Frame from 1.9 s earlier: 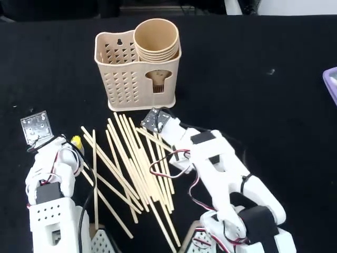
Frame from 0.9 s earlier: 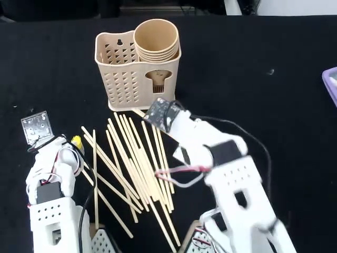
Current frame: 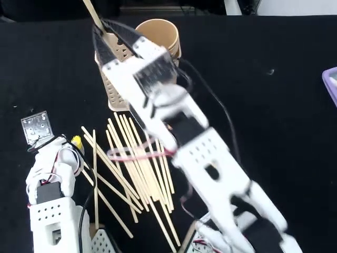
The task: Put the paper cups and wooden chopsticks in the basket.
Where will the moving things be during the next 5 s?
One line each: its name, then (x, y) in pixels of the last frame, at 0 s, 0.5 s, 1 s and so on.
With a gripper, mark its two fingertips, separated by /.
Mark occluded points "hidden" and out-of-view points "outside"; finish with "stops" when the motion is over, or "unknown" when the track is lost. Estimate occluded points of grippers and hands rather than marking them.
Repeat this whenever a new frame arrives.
wooden chopstick: (103, 29) (95, 24) (108, 45) (119, 58) (119, 58) (119, 58) (116, 60) (112, 63) stops
wooden chopstick: (104, 30) (96, 25) (112, 42) (118, 55) (118, 55) (118, 55) (118, 55) stops
wooden chopstick: (164, 155) (164, 155) (164, 155) (164, 155) (164, 155) (165, 155) (167, 152) (166, 139) (148, 107) (97, 48) (88, 31)
right gripper: (96, 25)/(102, 21) (88, 20)/(94, 15) (97, 34)/(110, 26) (120, 61)/(137, 52) (141, 114)/(157, 104) (155, 146)/(170, 138) (160, 148)/(169, 142) (162, 138)/(167, 134) (145, 108)/(150, 103) (89, 44)/(95, 39) (78, 27)/(85, 21)

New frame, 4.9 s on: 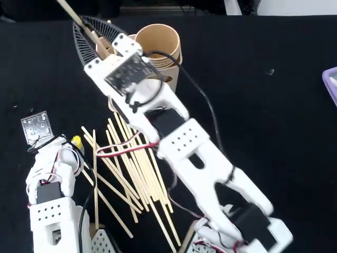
wooden chopstick: (85, 28) (97, 43) (109, 57) (113, 62) stops
wooden chopstick: hidden hidden hidden hidden (195, 150) (195, 150) (195, 150) (195, 150) (195, 150) (183, 155) (169, 161)
left gripper: (67, 155)/(74, 153) (67, 155)/(74, 153) (67, 155)/(74, 153) (61, 157)/(68, 155) (50, 162)/(55, 158) (45, 164)/(51, 160) stops
right gripper: (74, 22)/(81, 17) (92, 48)/(103, 40) (110, 74)/(124, 63) (122, 121)/(136, 108) (120, 169)/(130, 157) (123, 180)/(130, 169) (136, 176)/(143, 166) (157, 163)/(167, 154) (181, 148)/(192, 141) (176, 153)/(182, 148) (160, 158)/(168, 151)

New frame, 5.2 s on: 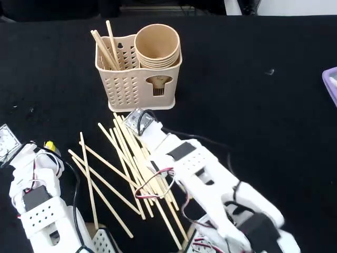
wooden chopstick: (164, 164) (161, 164) (156, 148) (137, 88) (103, 30) (107, 41) (112, 53) (114, 60) stops
wooden chopstick: (134, 152) (134, 152) (133, 153) (133, 153) (133, 153) (133, 153) (133, 153) (133, 153) (133, 150) (135, 144) (134, 124)
wooden chopstick: (89, 180) (89, 180) (89, 180) (89, 180) (89, 180) (89, 180) (89, 180) (89, 180) (88, 181) (85, 183) (83, 184)
right gripper: (151, 161)/(162, 152) (153, 164)/(164, 156) (153, 149)/(158, 145) (134, 91)/(140, 86) (98, 30)/(108, 25) (104, 48)/(118, 41) (111, 67)/(127, 57) (120, 119)/(135, 107) (131, 176)/(142, 164) (144, 164)/(151, 156) (150, 140)/(154, 135)

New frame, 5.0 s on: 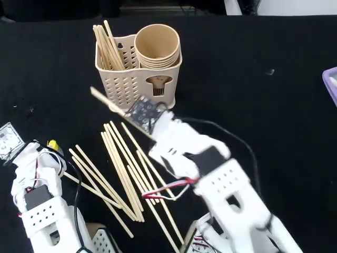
wooden chopstick: (134, 124) (115, 47) (107, 36) (100, 34) (93, 33) (118, 83) (150, 147) (157, 160) (157, 162) (159, 156) (138, 92)
right gripper: (150, 140)/(154, 135) (124, 66)/(130, 61) (105, 40)/(112, 35) (101, 41)/(108, 36) (97, 43)/(104, 38) (126, 94)/(132, 88) (162, 158)/(169, 151) (164, 169)/(171, 160) (157, 165)/(164, 155) (159, 160)/(164, 154) (135, 96)/(143, 90)

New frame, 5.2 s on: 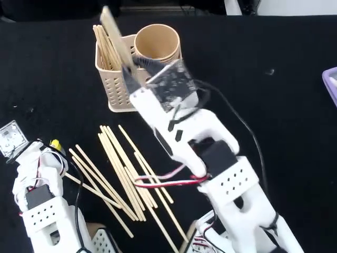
wooden chopstick: (128, 61) (107, 22) (109, 44) (116, 60) stops
wooden chopstick: (83, 184) (83, 184) (83, 184) (83, 184) (83, 184) (83, 184) (83, 184) (83, 184) (83, 184) (83, 185) (105, 164)
wooden chopstick: (102, 184) (102, 184) (102, 184) (102, 184) (102, 184) (102, 184) (102, 184) (102, 184) (102, 184) (103, 187) (125, 173)
wooden chopstick: (102, 197) (102, 197) (102, 197) (102, 197) (102, 197) (102, 197) (102, 197) (102, 197) (102, 197) (99, 195) (119, 174)
left gripper: (51, 161)/(57, 158) (51, 161)/(57, 158) (51, 161)/(57, 158) (51, 161)/(57, 158) (49, 161)/(55, 158) (37, 161)/(43, 157) (32, 163)/(38, 159) stops
right gripper: (123, 64)/(133, 59) (100, 21)/(110, 15) (105, 52)/(117, 44) (121, 100)/(137, 88) (121, 182)/(132, 168) (108, 199)/(116, 184) (103, 206)/(110, 190) (104, 206)/(111, 191) (106, 206)/(113, 191) (108, 203)/(113, 192) (129, 181)/(133, 174)

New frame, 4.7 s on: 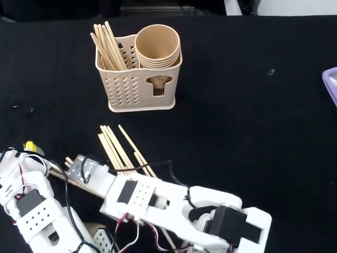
wooden chopstick: (83, 186) (120, 149) (135, 134) (135, 134) (131, 137) (131, 137) (132, 136) (126, 138) (120, 141) (126, 133) (130, 152)
wooden chopstick: (104, 189) (140, 162) (155, 155) (155, 158) (151, 161) (150, 162) (150, 162) (148, 161) (145, 161) (150, 155) (147, 166)
wooden chopstick: (97, 194) (134, 161) (149, 153) (149, 155) (147, 162) (143, 160) (144, 162) (145, 163) (145, 164) stops
right gripper: (109, 200)/(113, 192) (142, 169)/(147, 162) (156, 161)/(164, 153) (153, 166)/(163, 156) (153, 166)/(159, 158) (148, 167)/(156, 159) (144, 170)/(155, 159) (144, 167)/(152, 159) (144, 164)/(149, 159) (148, 158)/(152, 153) (145, 169)/(150, 163)

